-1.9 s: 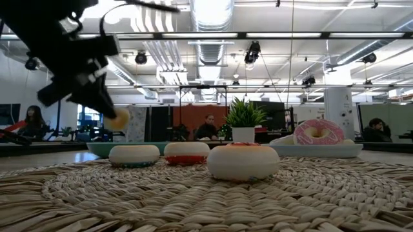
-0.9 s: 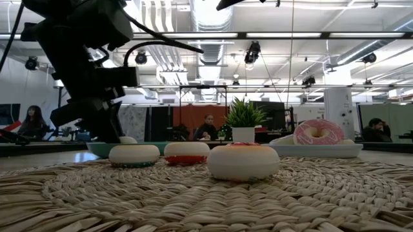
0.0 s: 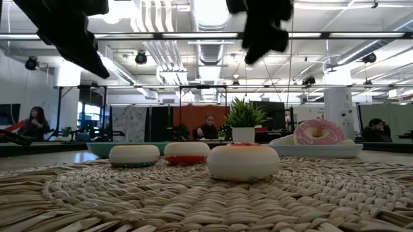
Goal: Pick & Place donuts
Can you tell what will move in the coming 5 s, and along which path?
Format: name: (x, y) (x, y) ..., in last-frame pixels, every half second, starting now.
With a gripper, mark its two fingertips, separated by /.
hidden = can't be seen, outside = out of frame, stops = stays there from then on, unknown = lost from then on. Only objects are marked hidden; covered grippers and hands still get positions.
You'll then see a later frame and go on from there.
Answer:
red iced donut: (243, 151) (243, 151) (241, 152) (237, 151) (239, 150) (198, 103) (161, 123) hidden hidden hidden hidden
robot's left gripper: (107, 75)/(105, 71) (100, 68)/(98, 62) (99, 69)/(97, 64) (99, 70)/(97, 66) (99, 70)/(97, 66) (97, 69)/(95, 64) (80, 44)/(79, 36) (79, 45)/(78, 37) (79, 45)/(78, 38) (78, 48)/(77, 40) (78, 53)/(76, 47)
robot's right gripper: (244, 51)/(248, 65) (246, 121)/(253, 128) (236, 151)/(242, 155) (236, 125)/(240, 132) (238, 155)/(241, 157) (209, 110)/(210, 110) (154, 120)/(155, 120) (159, 140)/(162, 140) (153, 128)/(162, 129) (186, 90)/(186, 93) (235, 61)/(232, 74)

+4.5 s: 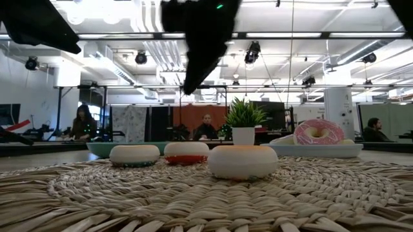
cream donut with sprinkles: (243, 162) (243, 162) (243, 162) (243, 162) (243, 162) (243, 162) (243, 162) (244, 160) (245, 161) (231, 101) (211, 18)
robot's left gripper: (78, 48)/(77, 40) (78, 53)/(76, 47) (76, 54)/(75, 48) (76, 54)/(75, 48) (76, 54)/(75, 48) (76, 55)/(75, 49) (76, 55)/(75, 49) (76, 56)/(75, 50) (75, 59)/(74, 54) (76, 59)/(75, 54) (102, 23)/(102, 19)
robot's right gripper: (186, 90)/(186, 93) (235, 61)/(232, 74) (276, 41)/(263, 61) (293, 55)/(275, 75) (312, 67)/(271, 85) (272, 115)/(231, 119) (270, 140)/(239, 137) (271, 158)/(243, 152) (261, 164)/(248, 161) (228, 95)/(228, 95) (207, 20)/(207, 20)

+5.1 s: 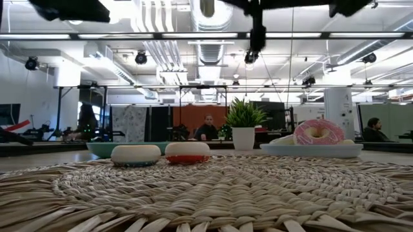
cream donut with sprinkles: (207, 2) hidden hidden hidden hidden (175, 1) (163, 30) (134, 108) (122, 135) (117, 145) hidden
robot's left gripper: (109, 17)/(110, 13) (140, 8)/(145, 7) outside outside outside outside (162, 12)/(162, 12) (126, 103)/(126, 103) (110, 137)/(110, 137) (111, 138)/(111, 138) (104, 129)/(101, 130)
robot's right gripper: outside outside outside outside outside outside outside/(188, 5) outside/(231, 9) outside/(235, 13) stops

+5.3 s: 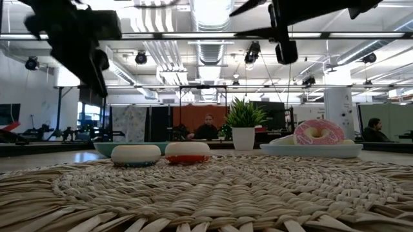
red iced donut with sprinkles: (188, 153) (188, 153) (188, 153) (188, 153) (188, 153) (188, 153) (189, 154) (187, 143) (180, 114) (173, 83) (163, 49)
robot's left gripper: (104, 95)/(101, 93) (103, 61)/(101, 54) (108, 32)/(106, 21) (99, 25)/(95, 12) (107, 28)/(103, 17) (106, 30)/(103, 19) (105, 31)/(103, 21) (106, 33)/(104, 23) (106, 33)/(105, 22) (112, 33)/(111, 24) (118, 33)/(117, 27)
robot's right gripper: (229, 17)/(232, 33) outside/(234, 16) (211, 31)/(216, 51) (236, 47)/(239, 56) (251, 62)/(244, 70) (205, 108)/(190, 112) (195, 144)/(184, 140) (197, 164)/(191, 160) (192, 156)/(192, 156) (168, 59)/(168, 59) (147, 15)/(147, 15)

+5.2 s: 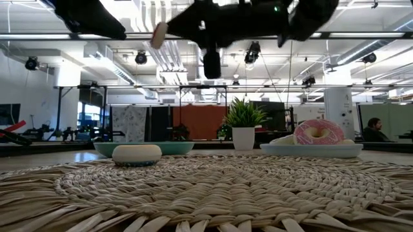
red iced donut with sprinkles: (159, 35) (165, 34) (165, 32) (166, 33) (166, 36) (162, 42) (153, 53) (142, 82) (131, 128) (132, 140) hidden
robot's left gripper: (123, 35)/(123, 31) (149, 33)/(151, 35) (153, 30)/(158, 31) (155, 36)/(162, 38) (159, 36)/(165, 38) (162, 37)/(164, 38) (160, 41)/(160, 41) (129, 94)/(129, 94) (129, 121)/(129, 121) (125, 139)/(125, 140) (128, 139)/(128, 140)
robot's right gripper: (161, 29)/(161, 29) (172, 33)/(172, 33) (169, 26)/(169, 27) (170, 28)/(170, 28) (170, 34)/(170, 34) (171, 35)/(171, 35) (170, 30)/(171, 38) (198, 19)/(200, 34) (213, 15)/(215, 30) (212, 18)/(215, 33) (212, 19)/(215, 33)

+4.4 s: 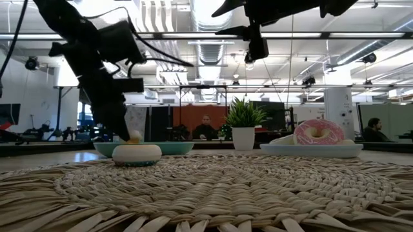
blue iced donut: (137, 155) (137, 155) (137, 155) (137, 155) (137, 155) (137, 155) (137, 155) (135, 156) (132, 156) (138, 105) (145, 46)
woven straw placemat: (214, 188) (214, 188) (214, 188) (214, 188) (214, 188) (214, 188) (214, 188) (212, 189) (206, 187) stops
robot's left gripper: (127, 134)/(127, 134) (130, 141)/(130, 142) (120, 123)/(119, 124) (107, 79)/(103, 74) (81, 80)/(76, 73) (67, 73)/(63, 65) (66, 71)/(62, 63) (74, 69)/(71, 62) (73, 74)/(71, 67) (80, 72)/(78, 65) (110, 42)/(112, 40)
robot's right gripper: (212, 18)/(215, 33) (212, 19)/(215, 33) (209, 22)/(212, 36) outside/(200, 9) (172, 64)/(177, 78) (137, 121)/(135, 122) (131, 142)/(130, 140) (147, 159)/(144, 155) (134, 157)/(134, 154) (138, 105)/(138, 105) (146, 29)/(146, 29)

